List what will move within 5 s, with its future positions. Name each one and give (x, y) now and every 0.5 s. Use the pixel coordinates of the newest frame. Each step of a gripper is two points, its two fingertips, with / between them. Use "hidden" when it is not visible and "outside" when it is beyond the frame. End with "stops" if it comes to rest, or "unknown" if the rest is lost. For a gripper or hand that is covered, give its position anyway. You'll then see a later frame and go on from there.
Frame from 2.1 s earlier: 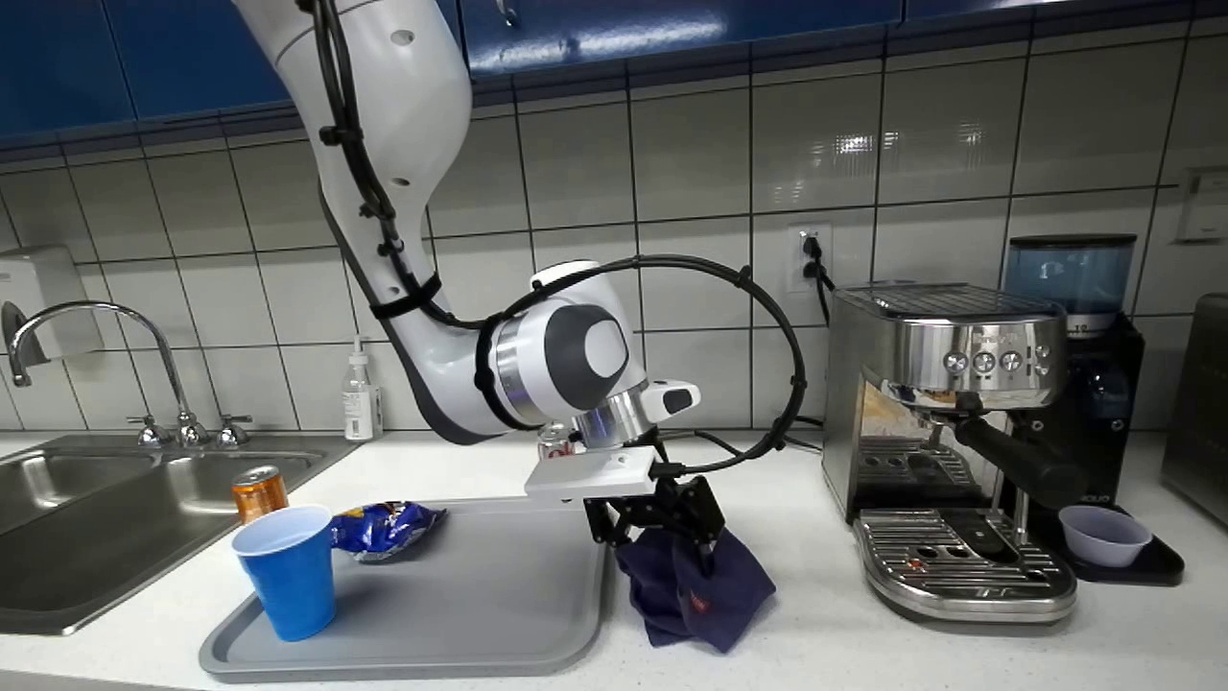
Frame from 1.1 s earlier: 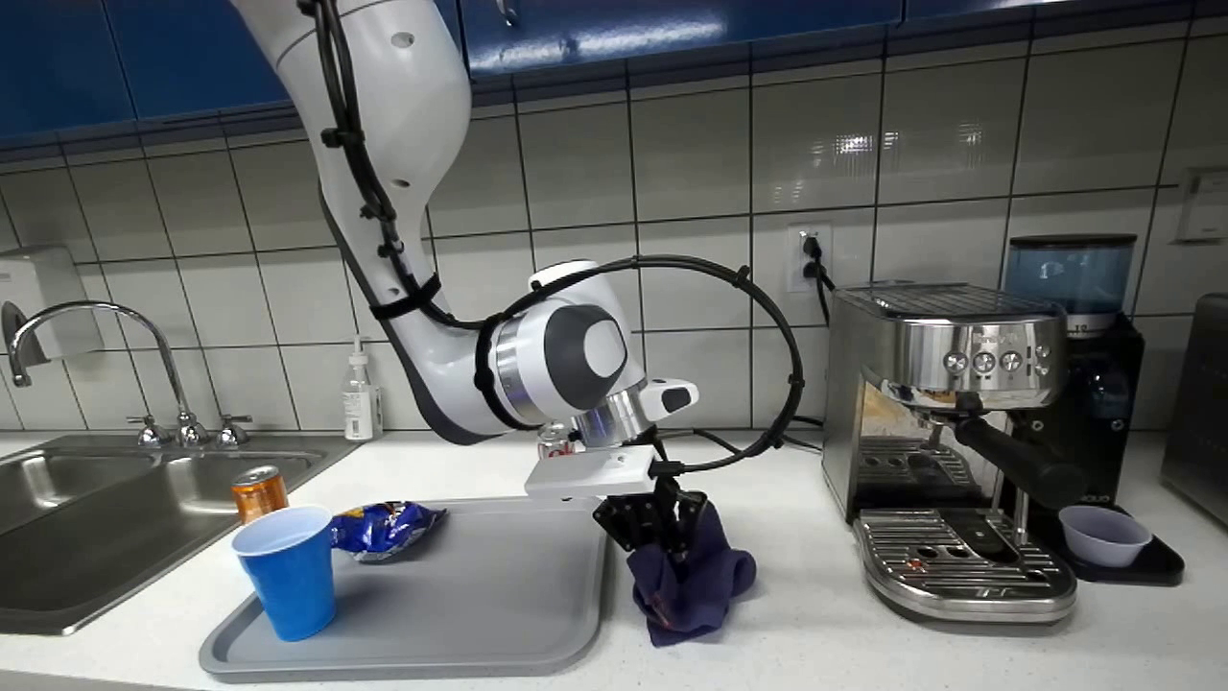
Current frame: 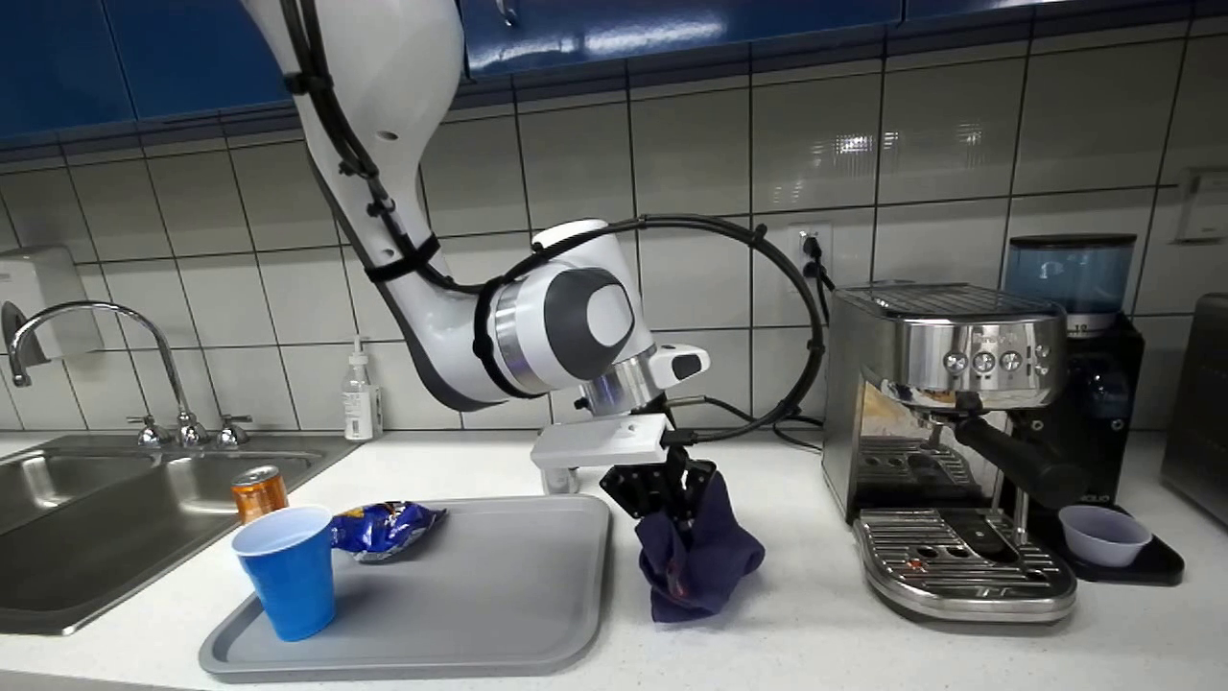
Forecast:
dark purple cloth: (697, 551) (658, 538) (601, 522) (546, 544) (501, 562) (473, 571) (462, 588) (460, 604) (468, 603) stops
gripper: (687, 548)/(674, 549) (650, 531)/(637, 531) (589, 514)/(576, 515) (536, 532)/(521, 533) (491, 547)/(475, 548) (464, 556)/(448, 557) (452, 573)/(436, 574) (450, 590)/(434, 591) (458, 592)/(442, 594) (481, 583)/(432, 589) (513, 536)/(432, 539)

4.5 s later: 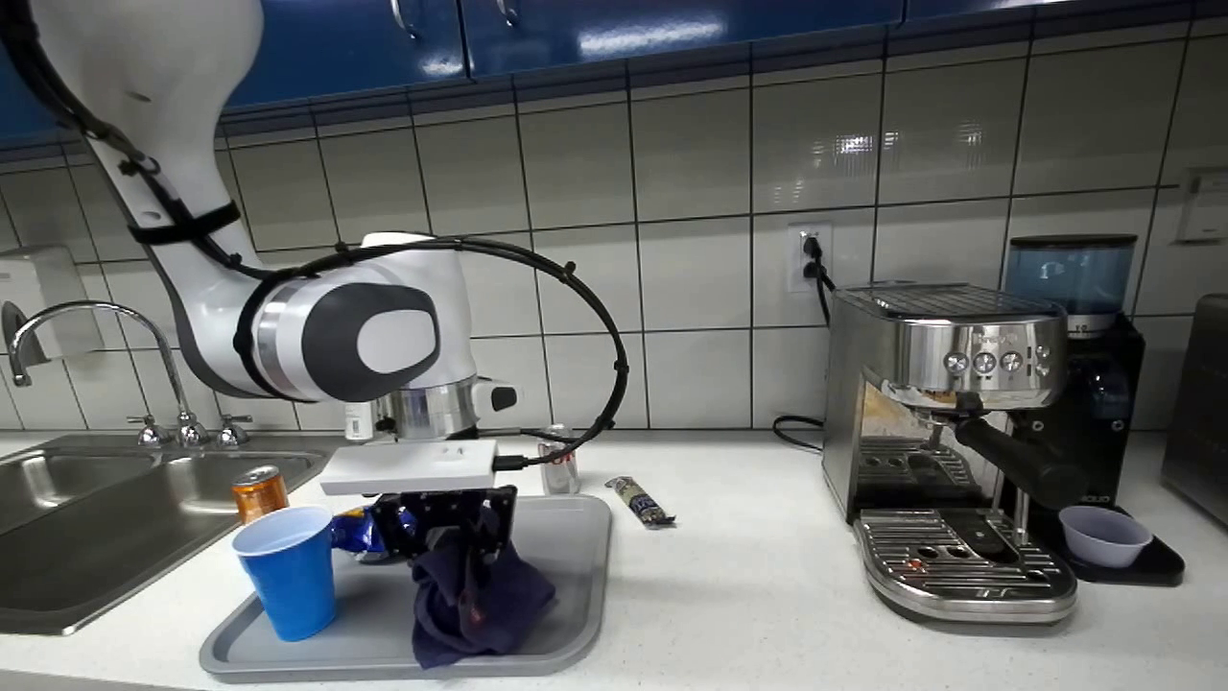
gripper: (484, 581)/(431, 587) (514, 532)/(433, 535) (537, 491)/(462, 488) (553, 479)/(478, 475) (553, 480)/(478, 476) (555, 481)/(481, 477) (584, 470)/(515, 469) (626, 476)/(562, 479) (654, 481)/(592, 487) (669, 483)/(610, 491) (677, 488)/(619, 498)

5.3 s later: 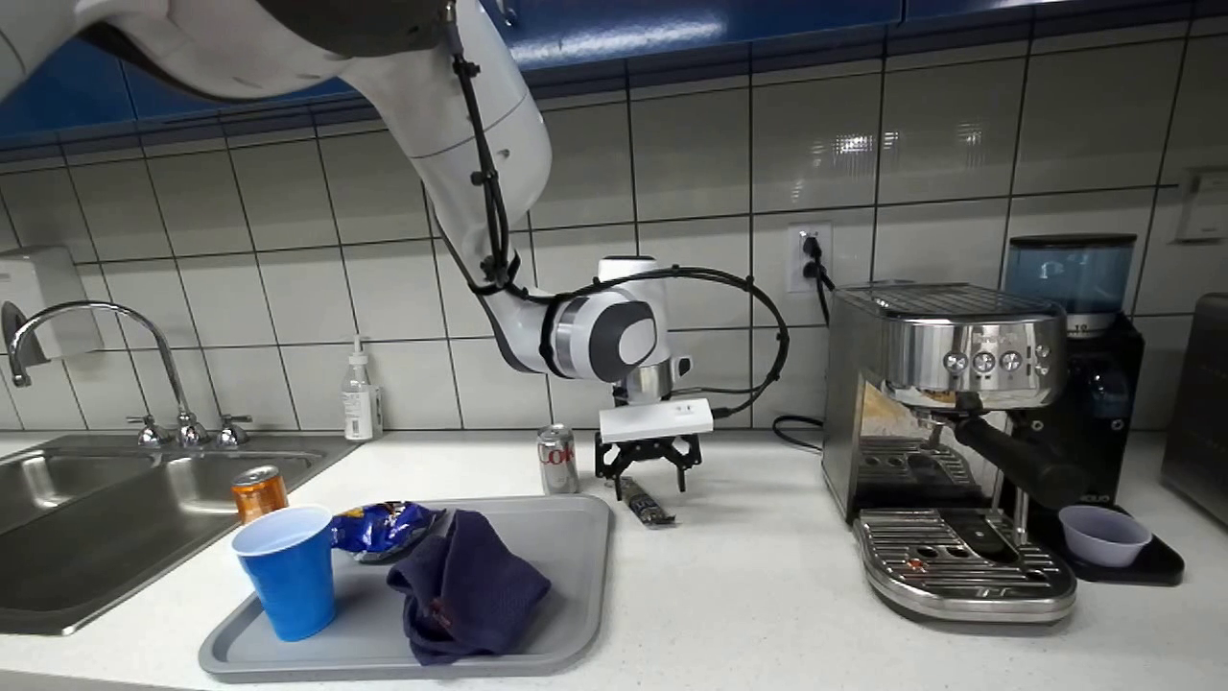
wrapped snack bar: (645, 501) (645, 501) (648, 501) (653, 498) (658, 491) (663, 485) (650, 482) (620, 486) (594, 497) (565, 508) (545, 512)
gripper: (680, 491)/(623, 501) (679, 489)/(623, 500) (671, 493)/(628, 501) (658, 499)/(643, 502) (664, 497)/(648, 500) (677, 490)/(661, 492) (661, 478)/(645, 481) (626, 484)/(608, 486) (600, 499)/(582, 502) (569, 507)/(550, 511) (547, 508)/(529, 514)

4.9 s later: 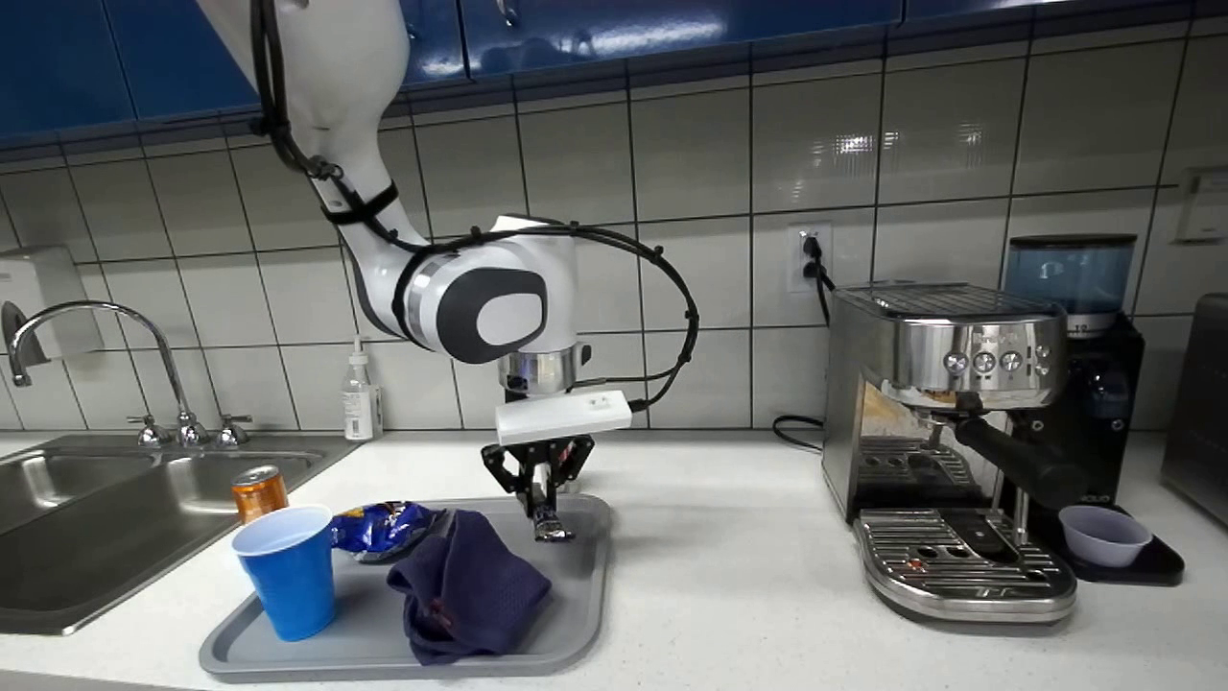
wrapped snack bar: (547, 511) (541, 514) (543, 524) (545, 534) stops
gripper: (550, 510)/(531, 515) (544, 512)/(526, 518) (549, 525)/(531, 531) (551, 530)/(533, 537) (568, 519)/(518, 535) (581, 509)/(517, 524) (590, 506)/(524, 514) (606, 488)/(539, 492) (617, 488)/(545, 490) (614, 476)/(538, 476) (570, 471)/(494, 466)

